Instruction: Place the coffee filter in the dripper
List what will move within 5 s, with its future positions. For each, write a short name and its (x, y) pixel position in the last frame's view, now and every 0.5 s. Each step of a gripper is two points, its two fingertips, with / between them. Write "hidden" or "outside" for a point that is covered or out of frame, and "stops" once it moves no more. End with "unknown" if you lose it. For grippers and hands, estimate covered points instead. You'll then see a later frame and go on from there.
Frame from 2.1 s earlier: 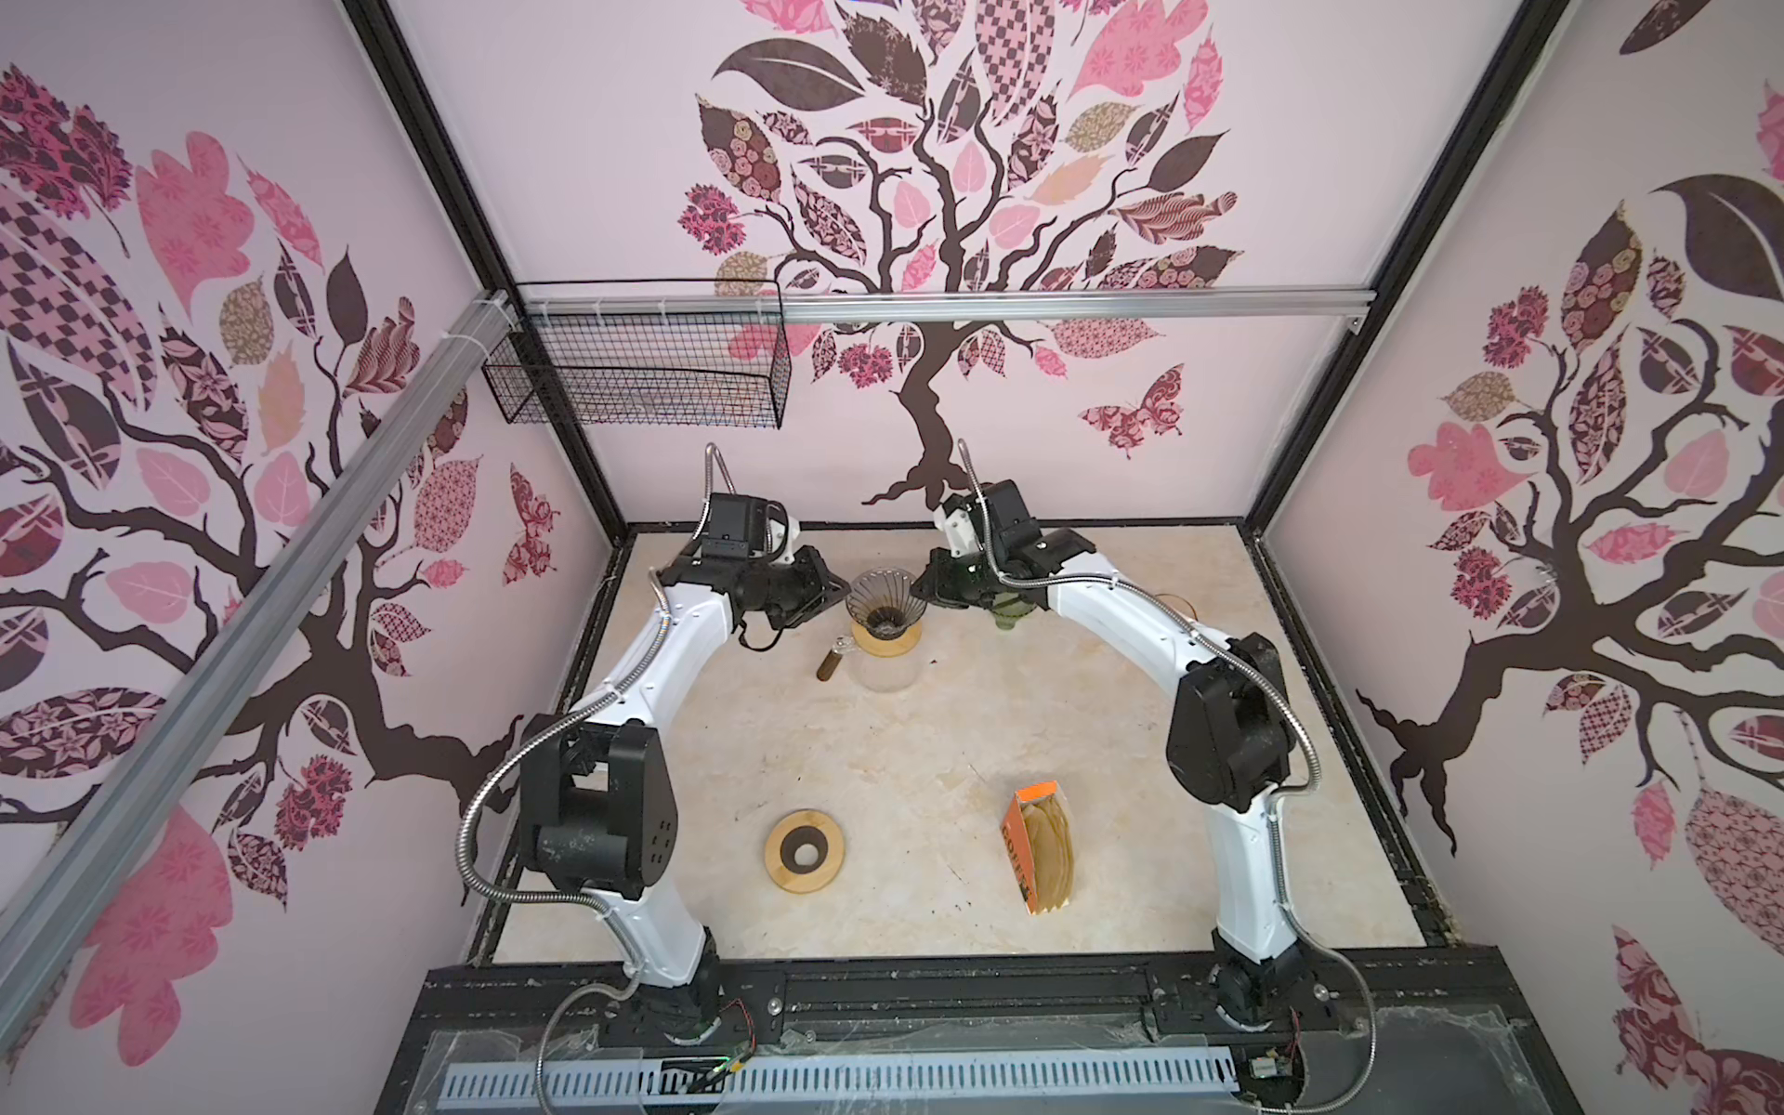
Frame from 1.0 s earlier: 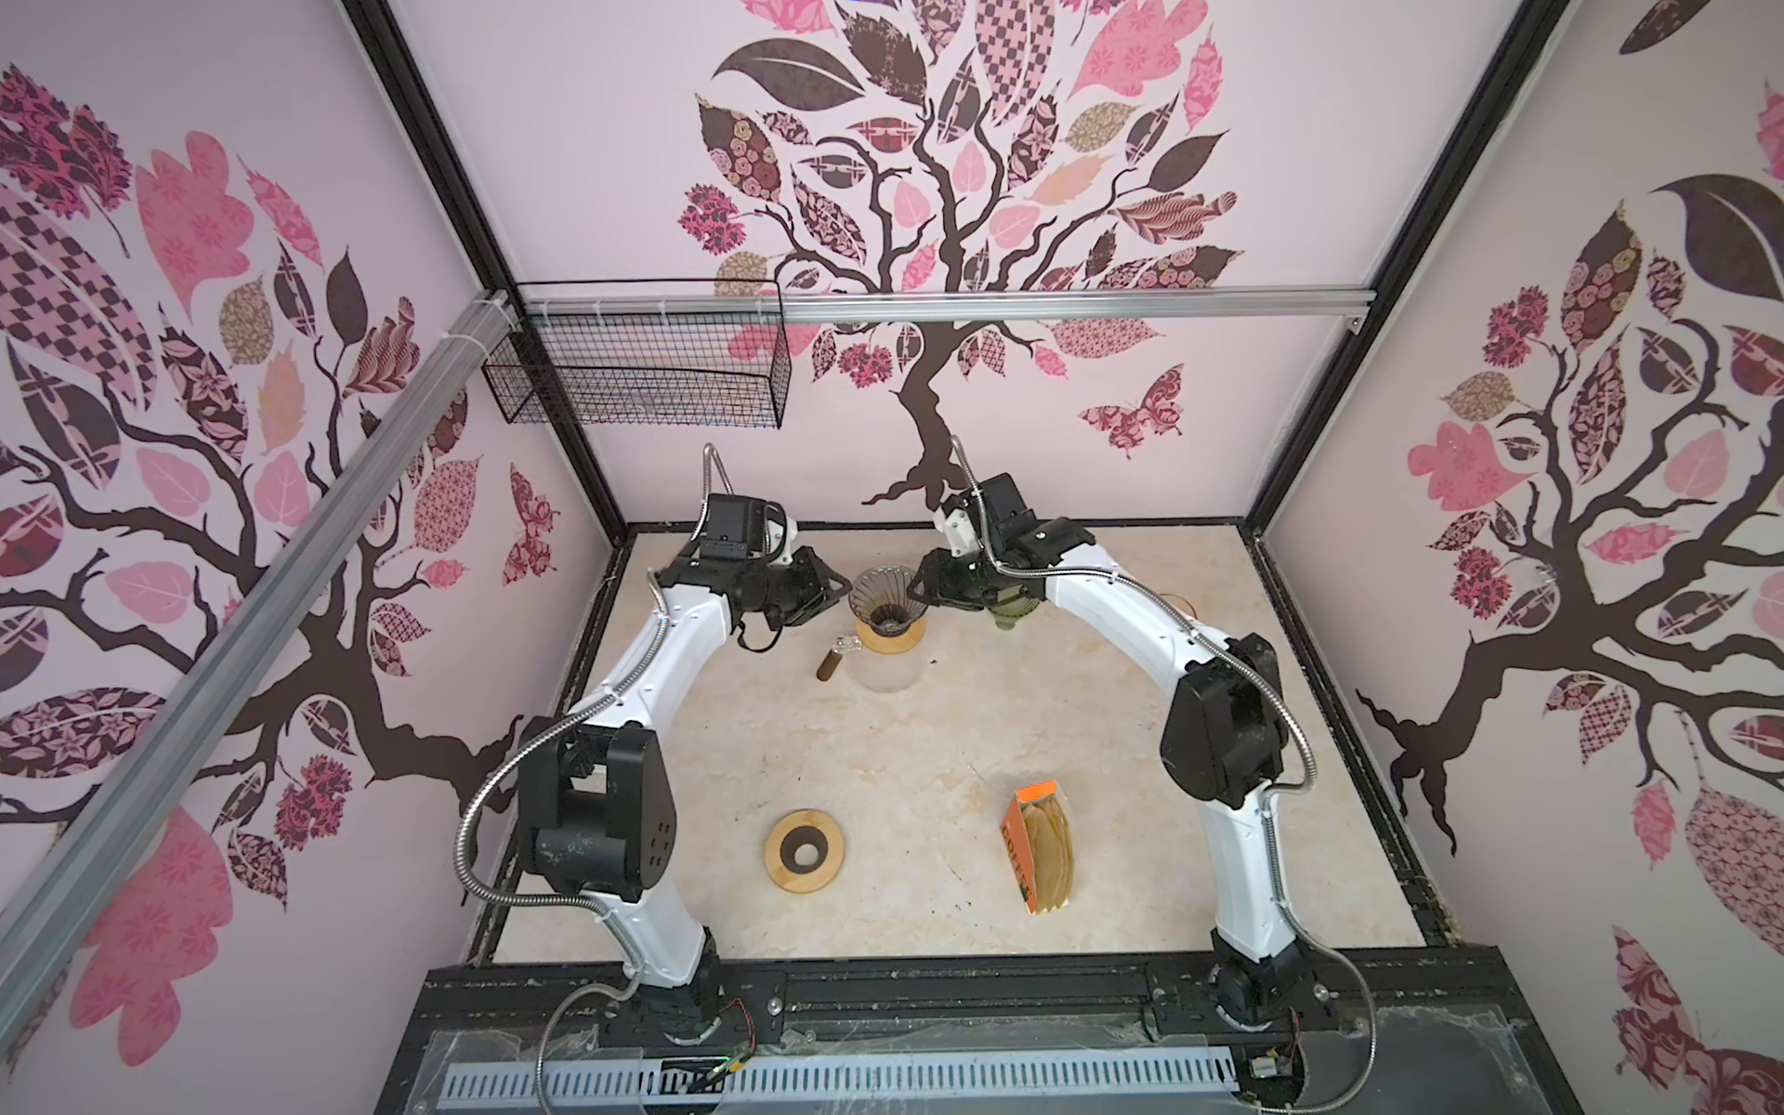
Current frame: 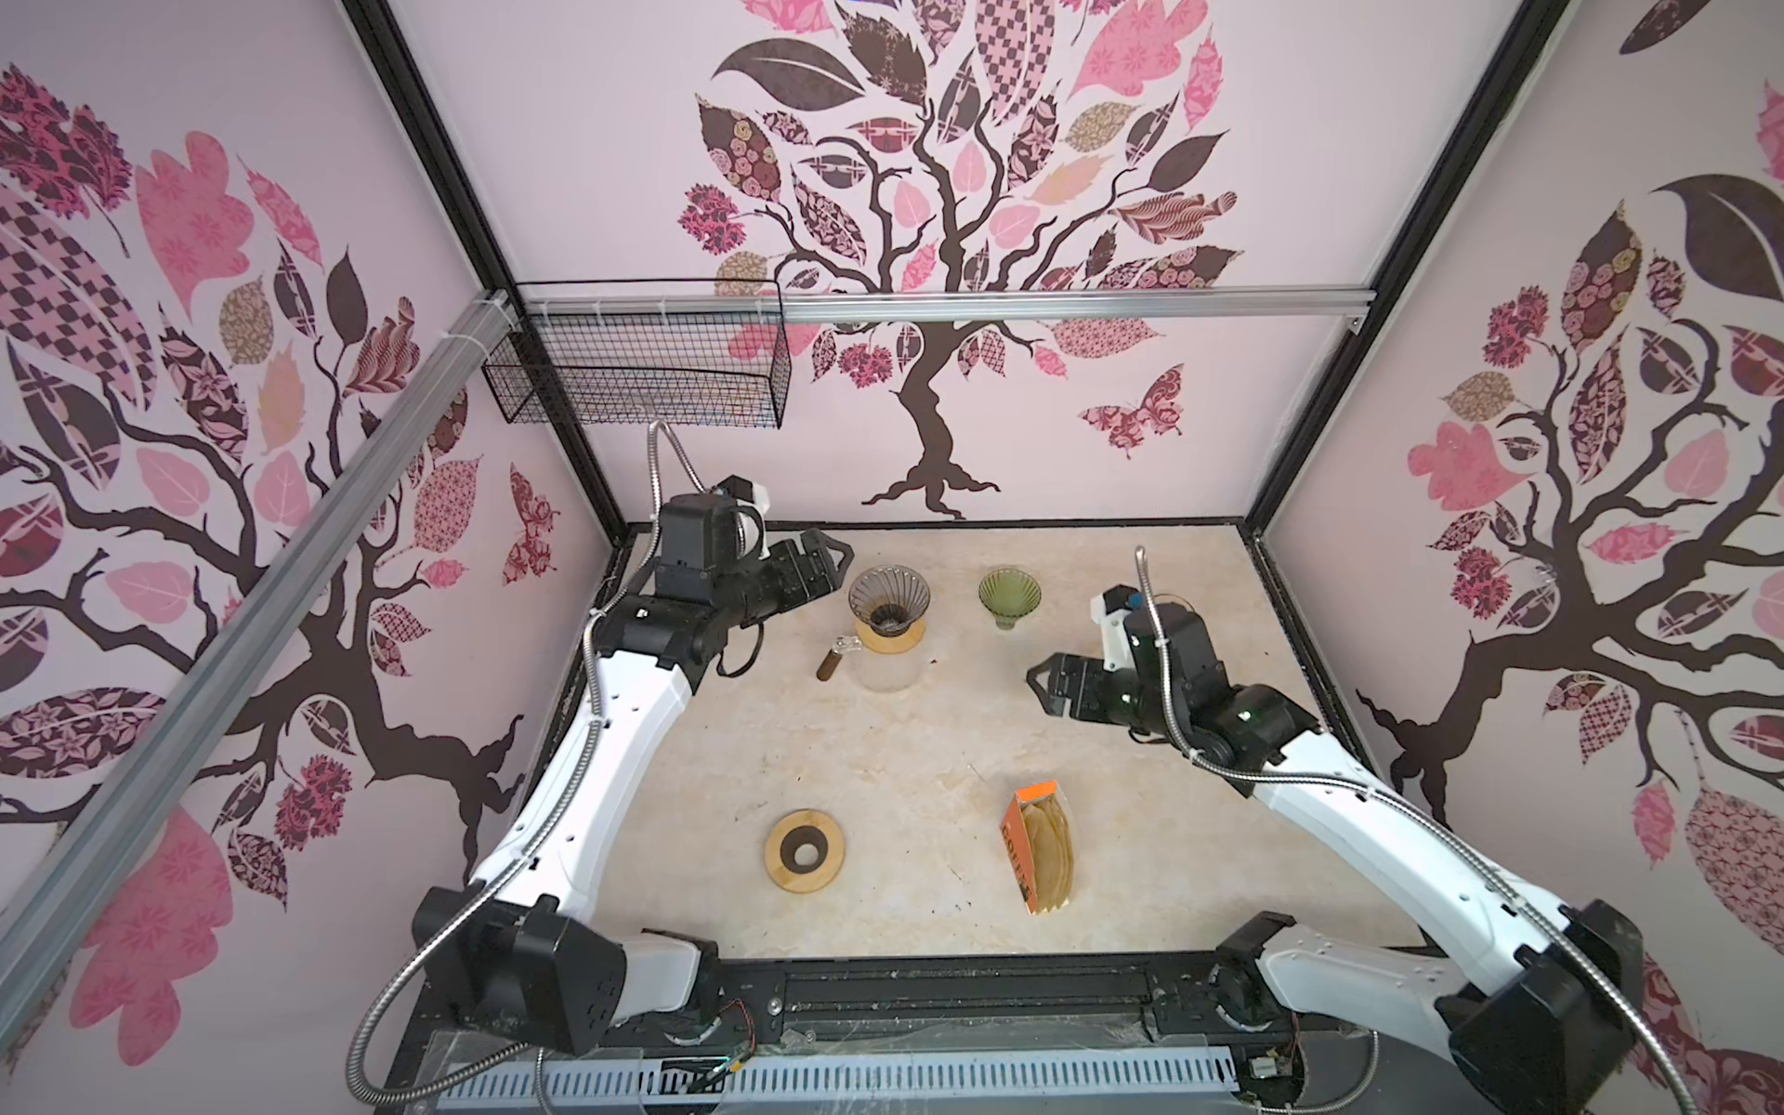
brown paper coffee filter: (1048, 850) (1048, 850) (1048, 850) (1054, 850) (1040, 811) (1028, 774) (1022, 745) stops
orange pack of filters: (1037, 845) (1037, 845) (1037, 845) (1040, 847) (1027, 809) (1017, 770) (1015, 739) stops
left gripper: (853, 549)/(842, 566) (864, 658)/(845, 669) stops
right gripper: (1026, 675)/(1043, 697) (1056, 772)/(1068, 789) (1056, 789)/(1068, 803) (1056, 794)/(1068, 808) (1052, 759)/(1058, 777) (1044, 724)/(1047, 746) (1025, 698)/(1030, 718) (1020, 690)/(1026, 710) (1020, 682)/(1026, 704) (1011, 689)/(1019, 711) (1006, 696)/(1014, 717)

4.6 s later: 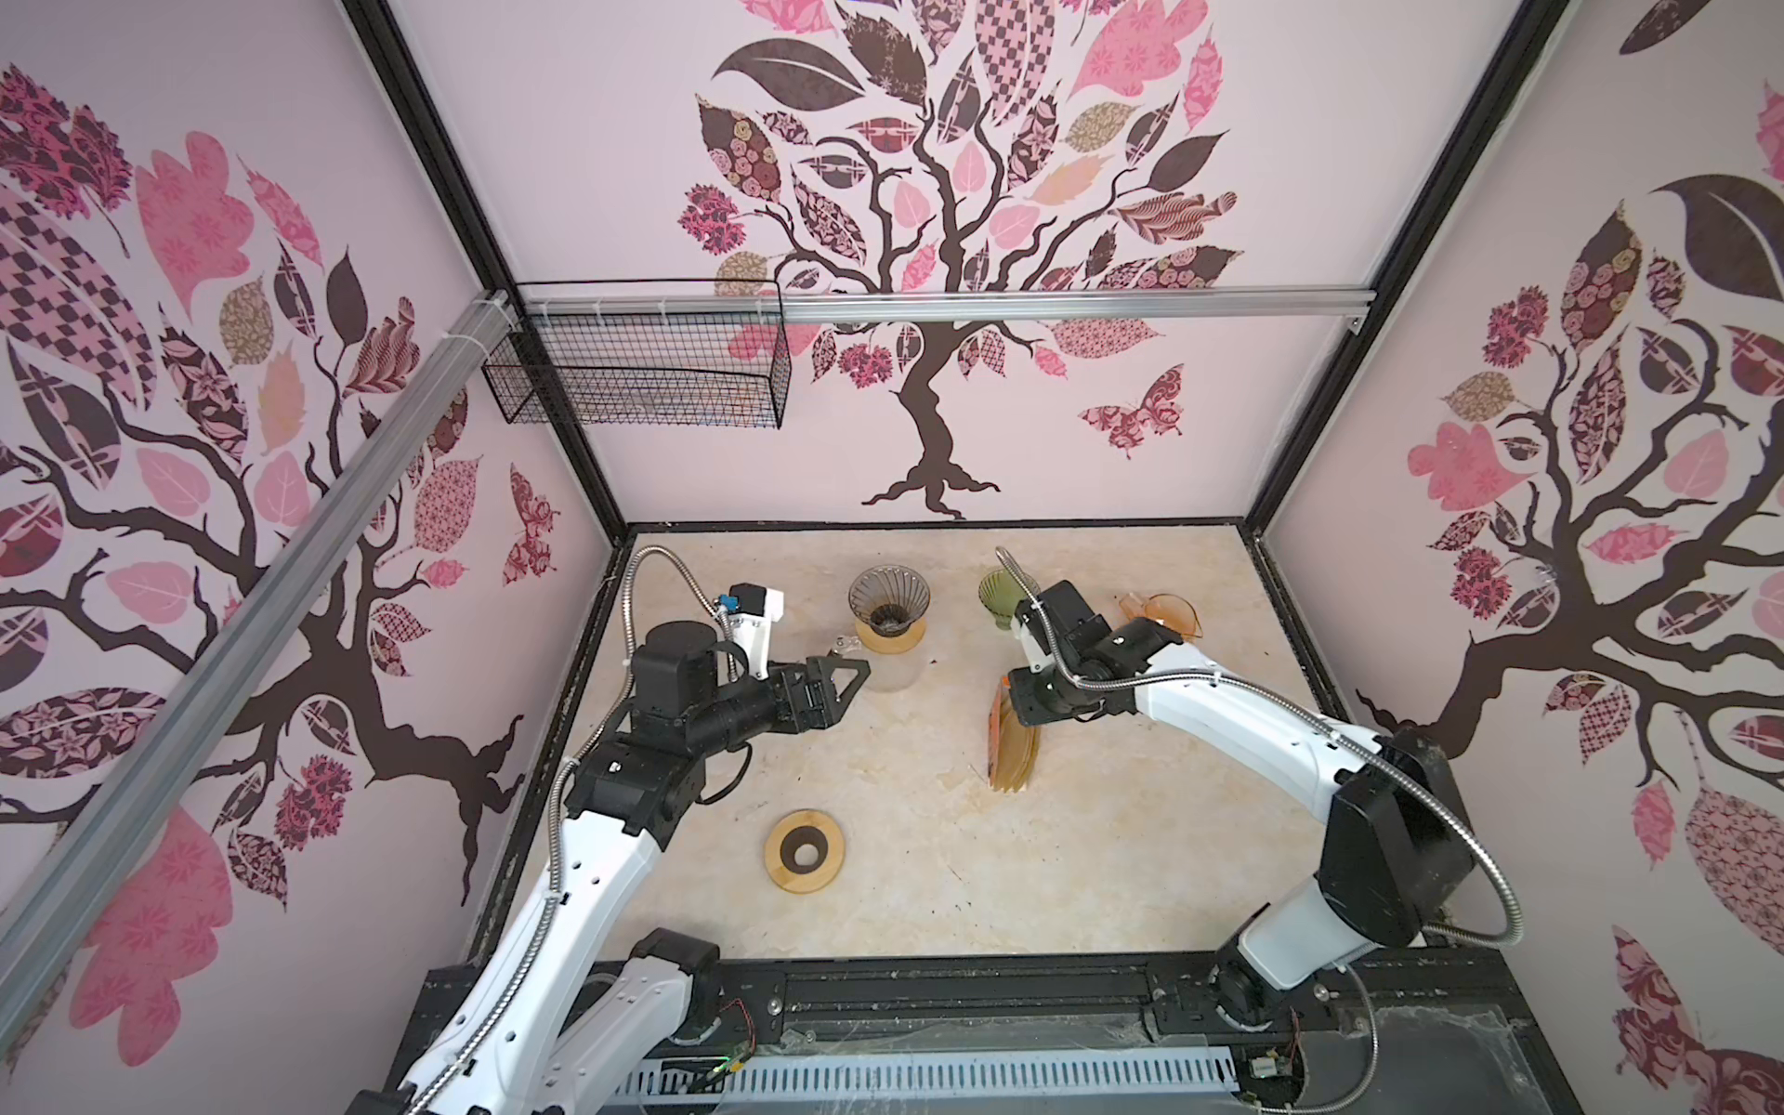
brown paper coffee filter: (1020, 739) (1020, 739) (1020, 739) (1020, 739) (1020, 735) (1020, 727) (1020, 716) (1020, 705) (989, 660) (950, 630) (911, 600)
right gripper: (1009, 691)/(1017, 714) (1005, 697)/(1013, 718) (1002, 703)/(1010, 723) (1001, 705)/(1009, 725) (1002, 702)/(1011, 721) (1011, 695)/(1018, 713) (1022, 686)/(1027, 704) (1034, 677)/(1037, 694) (1003, 634)/(1006, 648) (965, 603)/(968, 617) (927, 572)/(930, 586)

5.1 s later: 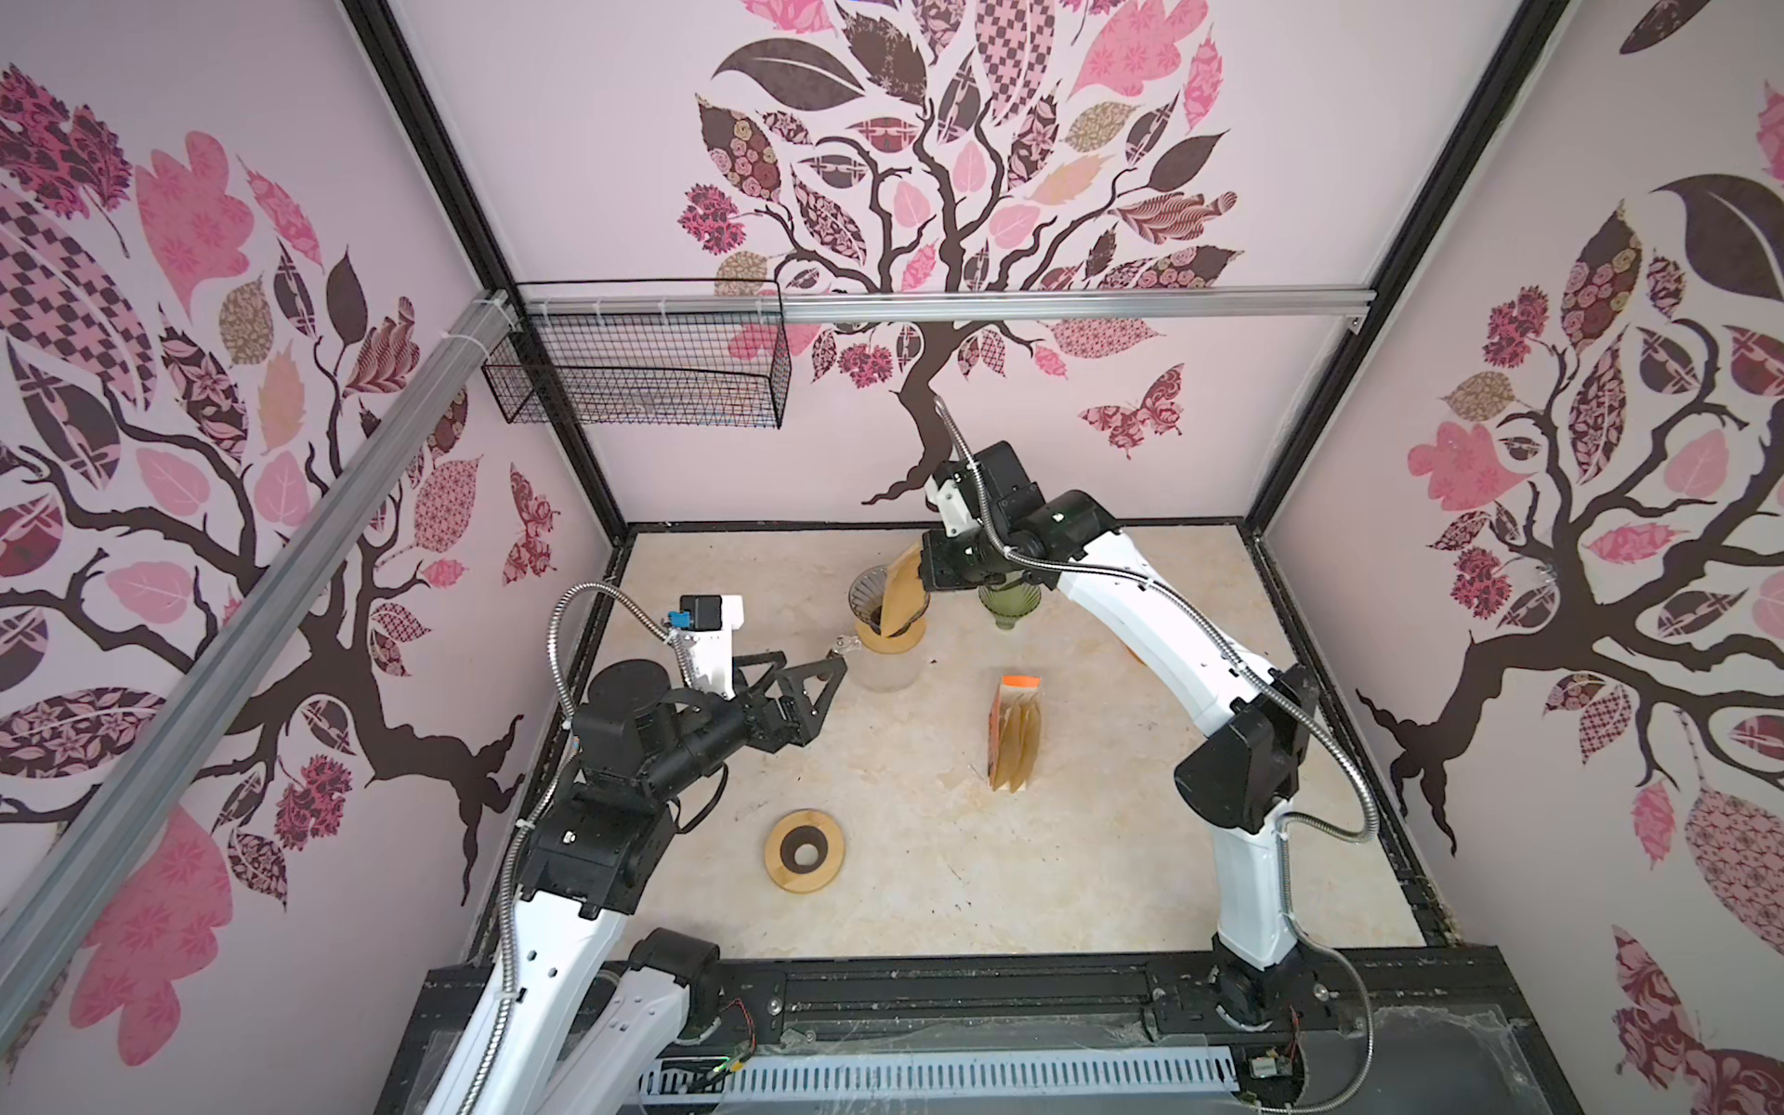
left gripper: (845, 661)/(817, 672) (845, 661)/(817, 672) (845, 661)/(817, 672) (846, 661)/(818, 670) (845, 656)/(822, 666) (842, 640)/(830, 657) (851, 604)/(846, 628) (867, 577)/(864, 599) stops

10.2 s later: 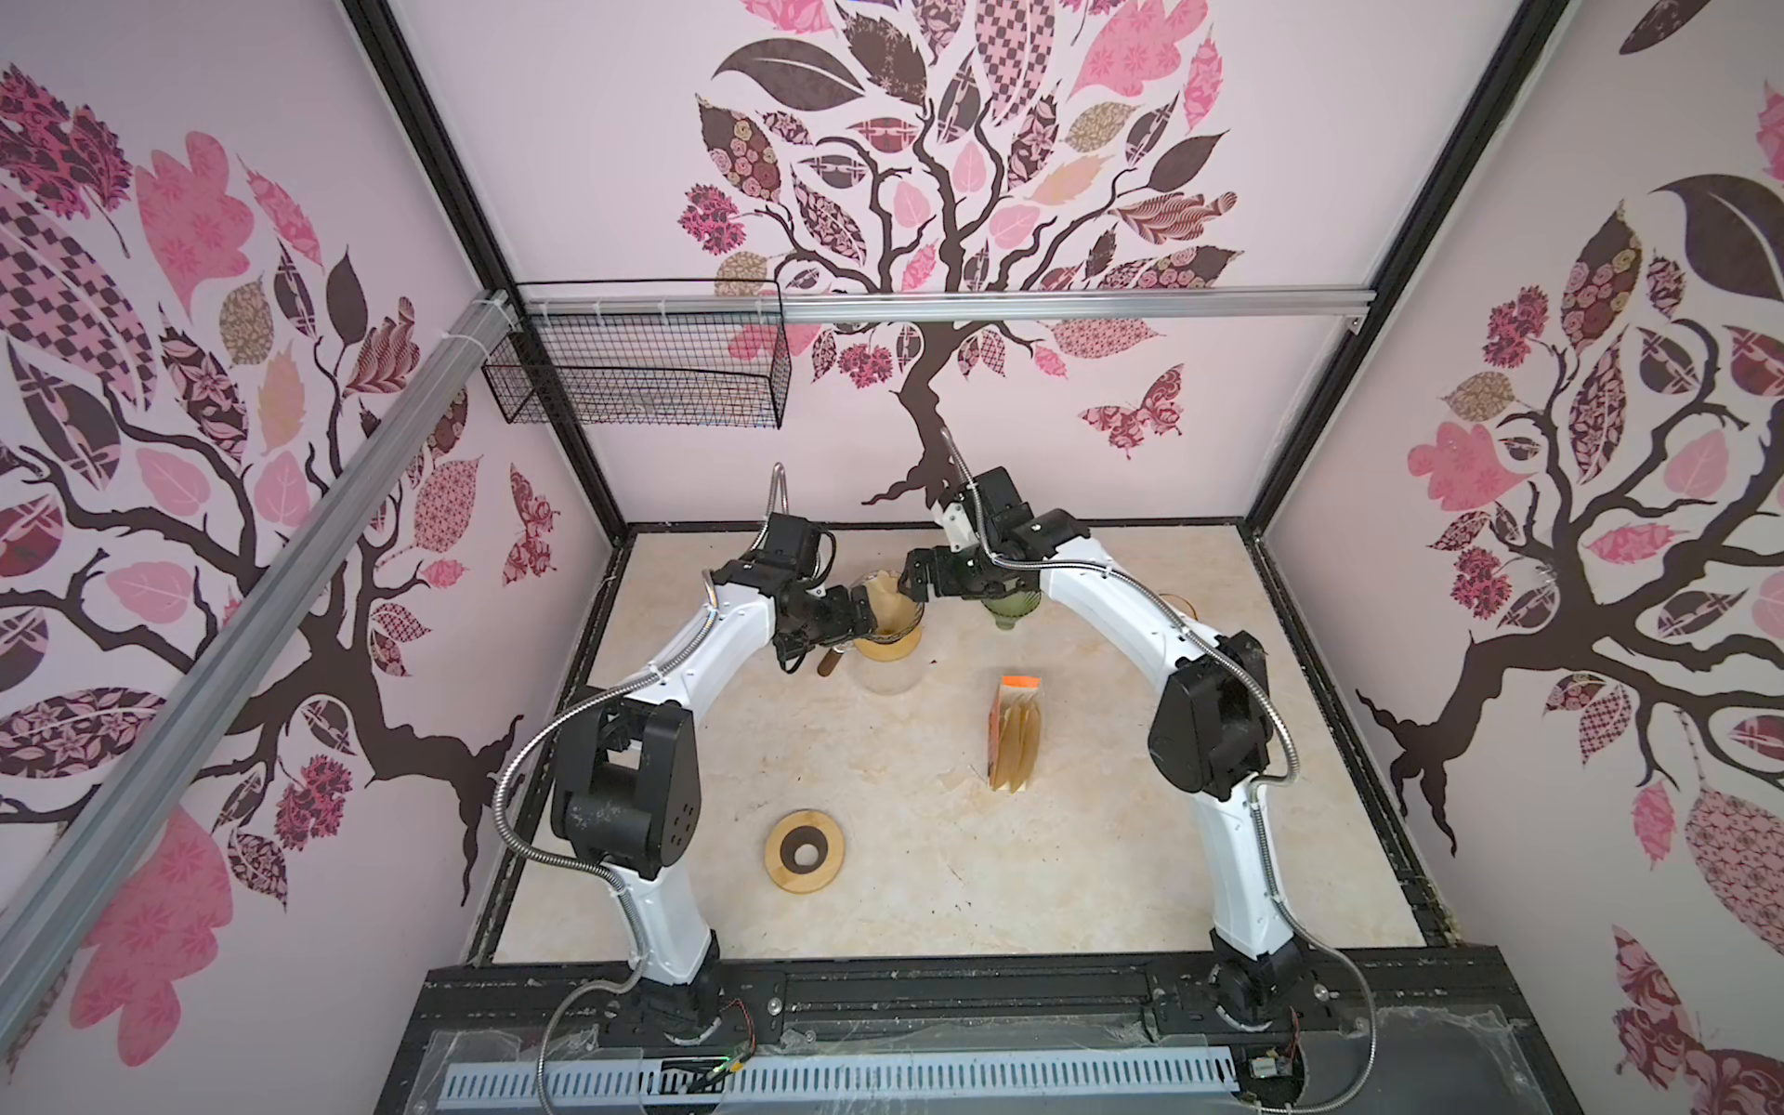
left gripper: (870, 597)/(875, 624) (872, 592)/(875, 618) (868, 584)/(873, 612) (862, 580)/(868, 608) (861, 581)/(867, 609) (861, 583)/(867, 610) (861, 580)/(867, 608) (861, 575)/(867, 601) (849, 557)/(858, 581) (815, 589)/(830, 610) (786, 689)/(818, 716)
right gripper: (898, 577)/(906, 594) (900, 584)/(908, 598) (900, 585)/(909, 599) (900, 585)/(909, 599) (900, 585)/(909, 599) (904, 574)/(918, 588) (908, 569)/(925, 583) (911, 569)/(928, 583) (919, 554)/(935, 571) (940, 547)/(954, 569) (958, 551)/(976, 579)

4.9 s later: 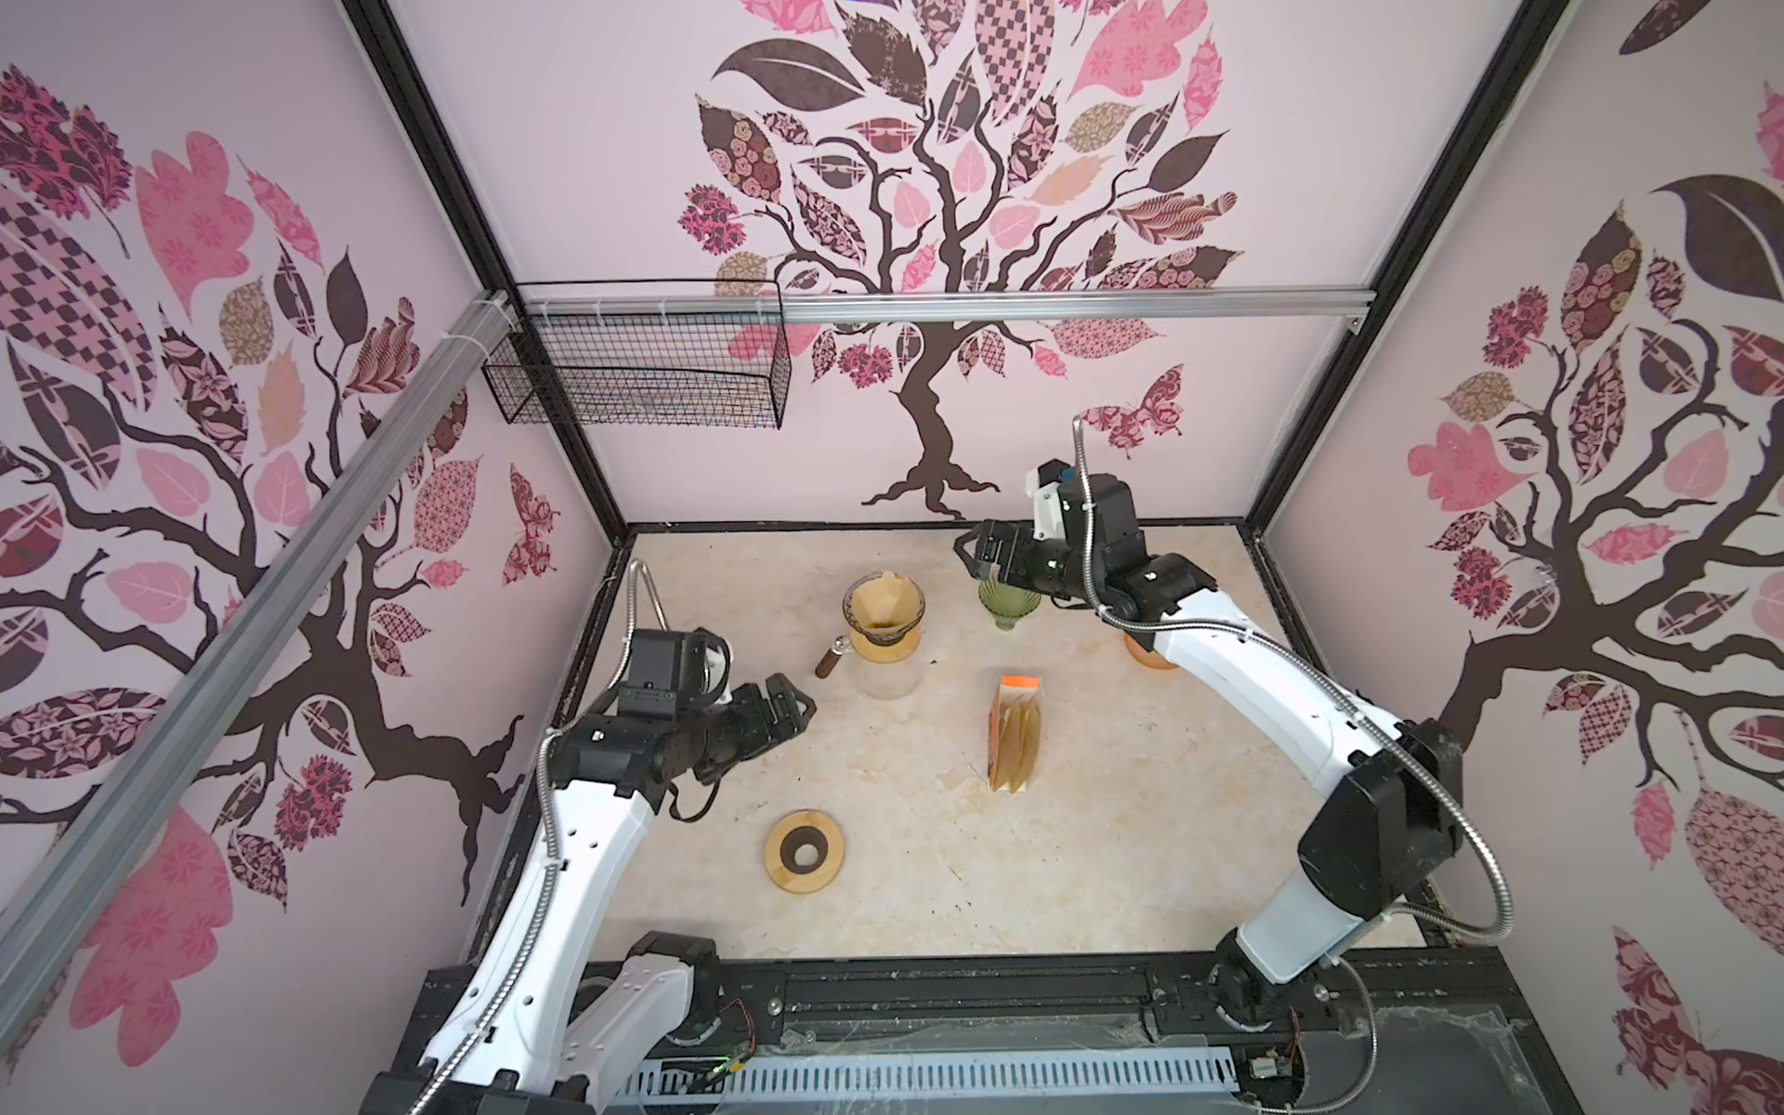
wooden ring holder: (806, 850) (808, 849) (810, 848) (820, 839) (828, 833) (831, 835) (836, 834) (846, 819) (874, 788) (908, 705) (941, 654)
left gripper: (786, 680)/(817, 708) (787, 722)/(821, 750) (788, 764)/(826, 792) (797, 764)/(845, 789) (780, 769)/(828, 789) (792, 793)/(823, 808) (801, 816)/(818, 826) (811, 809)/(822, 817) (838, 778)/(847, 787) (872, 701)/(874, 712) (903, 653)/(900, 665)
right gripper: (953, 541)/(970, 569) (977, 590)/(998, 621) (1000, 638)/(1026, 673) (1009, 672)/(1040, 708) (1006, 683)/(1037, 719) (1003, 688)/(1034, 724) (1001, 691)/(1031, 729) (1001, 691)/(1031, 730) (1012, 685)/(1041, 722) (1018, 670)/(1052, 706) (984, 666)/(1027, 698)

